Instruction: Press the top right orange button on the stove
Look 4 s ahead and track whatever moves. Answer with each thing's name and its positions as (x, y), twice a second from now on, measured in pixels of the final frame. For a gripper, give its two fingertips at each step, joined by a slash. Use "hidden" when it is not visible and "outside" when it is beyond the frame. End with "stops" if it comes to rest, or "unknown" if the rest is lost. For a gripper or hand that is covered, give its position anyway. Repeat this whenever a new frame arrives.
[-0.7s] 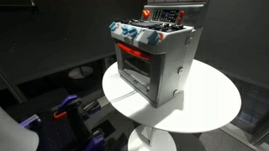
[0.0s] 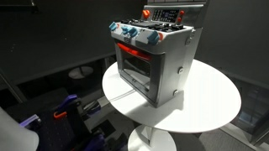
black robot gripper: outside outside outside (176, 9)/(198, 9) (179, 13)/(199, 14) (181, 14)/(200, 16) (179, 13)/(200, 15) outside outside

